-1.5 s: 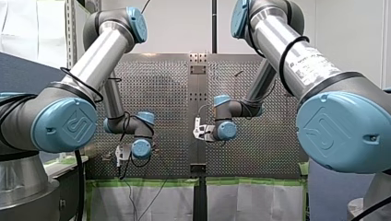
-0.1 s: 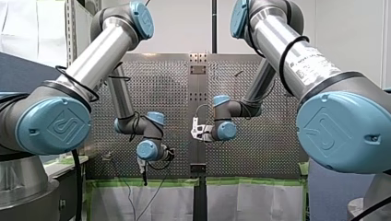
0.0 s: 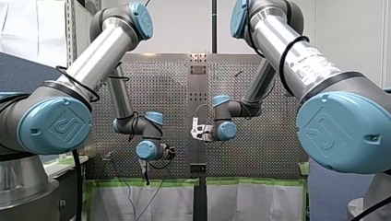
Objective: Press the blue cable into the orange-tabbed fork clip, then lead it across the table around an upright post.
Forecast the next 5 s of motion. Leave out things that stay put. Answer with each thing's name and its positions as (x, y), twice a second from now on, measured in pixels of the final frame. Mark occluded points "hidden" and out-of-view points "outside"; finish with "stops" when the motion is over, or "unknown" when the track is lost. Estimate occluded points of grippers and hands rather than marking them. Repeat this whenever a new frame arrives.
thin blue cable: (155, 183) (155, 183) (155, 182) (155, 182) (153, 181) (151, 180) (149, 177) (147, 172) (145, 167) (139, 164) (138, 164)
robot's left gripper: (172, 152) (180, 145) (186, 144) (182, 143) (177, 144) (174, 145) (172, 145) (164, 150) (150, 162) (133, 159) (135, 156)
robot's right gripper: (204, 135) (201, 135) (199, 134) (196, 132) (192, 132) (192, 132) (192, 132) (193, 132) (192, 138) (189, 141) (192, 152)

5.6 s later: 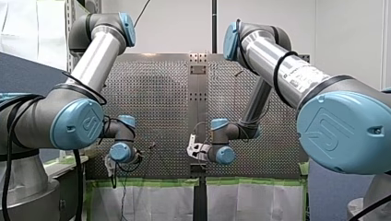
robot's left gripper: (138, 157) (141, 152) (142, 148) (142, 147) (141, 146) (141, 146) (141, 146) (142, 152) (137, 149) stops
robot's right gripper: (196, 151) (199, 151) (202, 155) (206, 160) (207, 160) (207, 164) (207, 165) (207, 164) (210, 161) (212, 156) (212, 157)

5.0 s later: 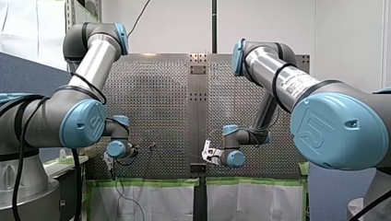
robot's left gripper: (135, 151) (136, 161) (137, 159) (145, 145) (145, 141) (144, 151) (144, 152) (145, 152) (147, 154) (155, 151) (158, 148)

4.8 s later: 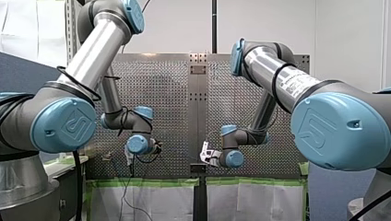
thin blue cable: (141, 172) (141, 172) (141, 172) (141, 172) (141, 172) (141, 172) (141, 171) (142, 168) (144, 163) (146, 158) (148, 154)
robot's left gripper: (158, 147) (159, 151) (162, 150) (163, 150) (163, 150) (163, 150) (166, 150) (173, 140) (176, 126) (177, 111) (183, 92)
robot's right gripper: (210, 160) (211, 160) (211, 160) (211, 160) (211, 160) (211, 160) (211, 158) (210, 144) (209, 127) (209, 108) (209, 92)

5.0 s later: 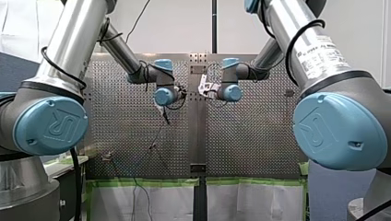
thin blue cable: (148, 154) (150, 151) (150, 149) (151, 147) (152, 146) (153, 145) (154, 143) (155, 142) (156, 142) stops
robot's left gripper: (183, 92) (184, 78) (184, 78) (185, 71) (188, 68) (190, 70) (194, 63) (196, 61) (200, 61) (204, 60) (207, 58)
robot's right gripper: (209, 92) (210, 83) (212, 73) (215, 69) (219, 67) (222, 66) (226, 60) (229, 58) (233, 57) (236, 56) (241, 55)

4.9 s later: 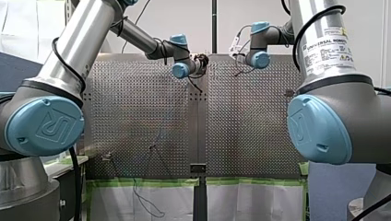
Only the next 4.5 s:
thin blue cable: (158, 140) (159, 140) (161, 139) (161, 139) (162, 139) (162, 138) (163, 137) (164, 137) (165, 136) (166, 134)
robot's left gripper: (206, 58) (209, 57) (215, 56) (218, 68) (218, 73) (216, 78) (210, 90) (204, 92) stops
robot's right gripper: (240, 55) (246, 56) (251, 57) (259, 61) (261, 71) (261, 77) (260, 85) (263, 90) (264, 95) (264, 104)

